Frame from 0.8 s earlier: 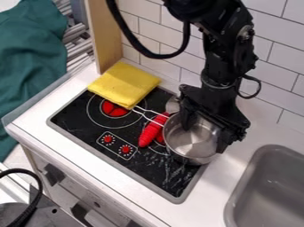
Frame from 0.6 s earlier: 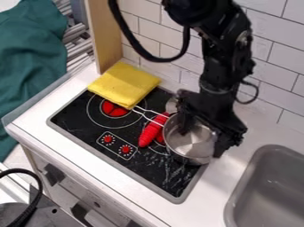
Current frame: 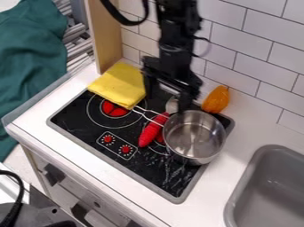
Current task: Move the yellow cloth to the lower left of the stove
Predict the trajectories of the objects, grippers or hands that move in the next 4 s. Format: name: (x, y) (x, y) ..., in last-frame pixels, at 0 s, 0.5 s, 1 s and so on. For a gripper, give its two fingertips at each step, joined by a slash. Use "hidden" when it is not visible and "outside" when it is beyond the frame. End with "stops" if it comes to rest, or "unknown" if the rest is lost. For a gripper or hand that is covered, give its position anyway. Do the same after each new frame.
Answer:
yellow cloth: (124, 85) (124, 85) (124, 85) (125, 84) (126, 83) (117, 91) (100, 104) (84, 125) (76, 139)
black robot gripper: (150, 98)/(181, 116) (123, 89)/(152, 103) (115, 87)/(140, 98) (114, 86)/(137, 96) (115, 86)/(138, 96) (105, 93)/(128, 104) (89, 107)/(112, 118) (68, 132)/(93, 145) (52, 137)/(79, 152)

